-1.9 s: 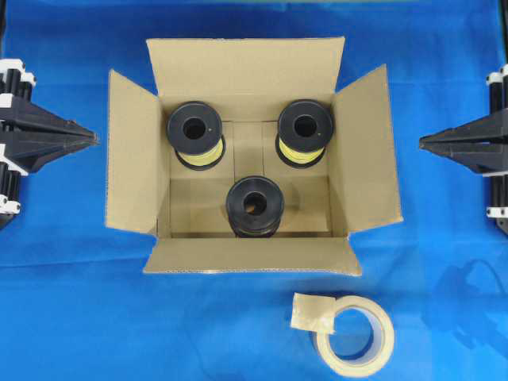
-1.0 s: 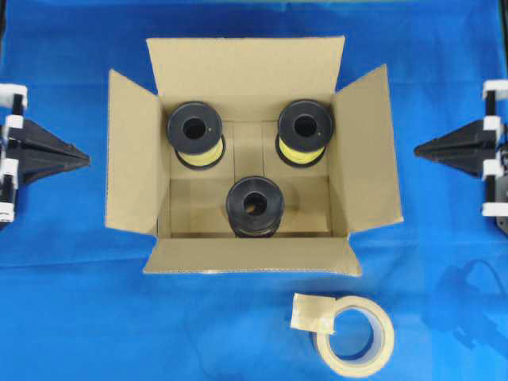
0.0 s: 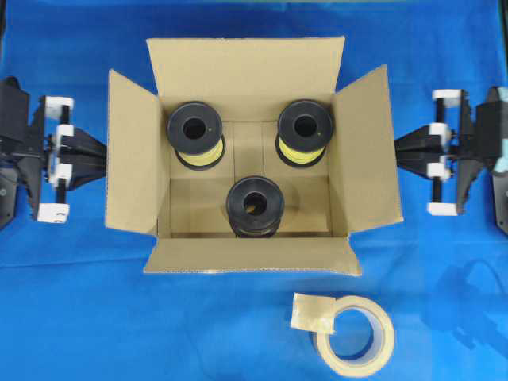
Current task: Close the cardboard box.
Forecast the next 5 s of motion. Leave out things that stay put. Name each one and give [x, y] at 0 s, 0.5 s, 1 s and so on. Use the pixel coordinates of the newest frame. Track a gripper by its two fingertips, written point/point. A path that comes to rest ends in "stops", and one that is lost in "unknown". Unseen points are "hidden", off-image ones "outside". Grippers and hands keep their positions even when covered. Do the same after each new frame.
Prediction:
cardboard box: [253, 159] [251, 156] [251, 156] [251, 156] [251, 156] [251, 148] stops
robot's left gripper: [128, 163]/[128, 166] [177, 162]/[177, 165] [201, 157]/[202, 160] [216, 162]/[216, 165] [252, 121]/[253, 125] [278, 78]/[279, 82] [277, 90]/[278, 93] [277, 92]/[278, 95] [277, 96]/[278, 99] stops
robot's right gripper: [373, 157]/[374, 151] [324, 152]/[325, 146] [300, 153]/[300, 147] [289, 157]/[289, 151] [289, 157]/[289, 151] [288, 158]/[289, 152] [288, 158]/[289, 152] [289, 158]/[289, 152] [314, 171]/[314, 164] [364, 297]/[360, 289] [348, 319]/[345, 312]

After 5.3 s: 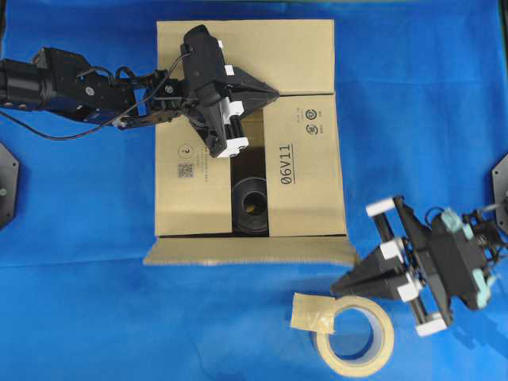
cardboard box: [251, 144] [249, 135] [249, 135] [249, 135] [249, 135] [249, 135] [249, 135] [249, 135] [249, 139] [250, 158] [251, 170]
robot's left gripper: [276, 98]/[276, 101] [275, 98]/[276, 101] [275, 99]/[276, 102] [273, 98]/[274, 101] [260, 68]/[261, 72] [255, 13]/[257, 16] outside outside [237, 18]/[238, 21] [232, 72]/[233, 75] [225, 133]/[225, 136]
robot's right gripper: [339, 298]/[336, 291] [325, 212]/[324, 205] [324, 196]/[324, 190] [324, 196]/[324, 190] [324, 196]/[324, 190] [324, 196]/[323, 190] [323, 196]/[323, 189] [322, 195]/[322, 189] [321, 194]/[321, 188] [321, 193]/[321, 187] [320, 189]/[320, 183]

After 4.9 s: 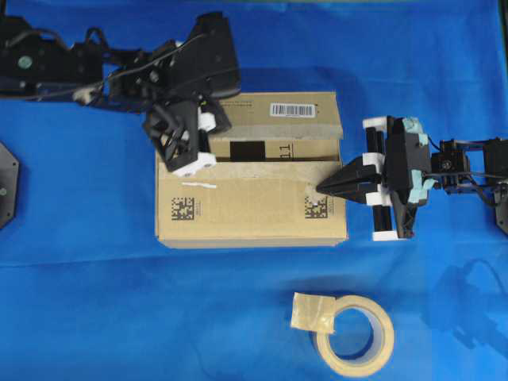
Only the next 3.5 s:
robot's left gripper: [228, 124]/[229, 127] [212, 149]/[212, 152] [207, 149]/[208, 152] [207, 148]/[208, 151] [188, 160]/[188, 163] [183, 163]/[183, 166] [185, 164]/[186, 167] [187, 164]/[187, 167]
robot's right gripper: [321, 191]/[321, 185] [319, 181]/[319, 175] [318, 158]/[319, 153] stops

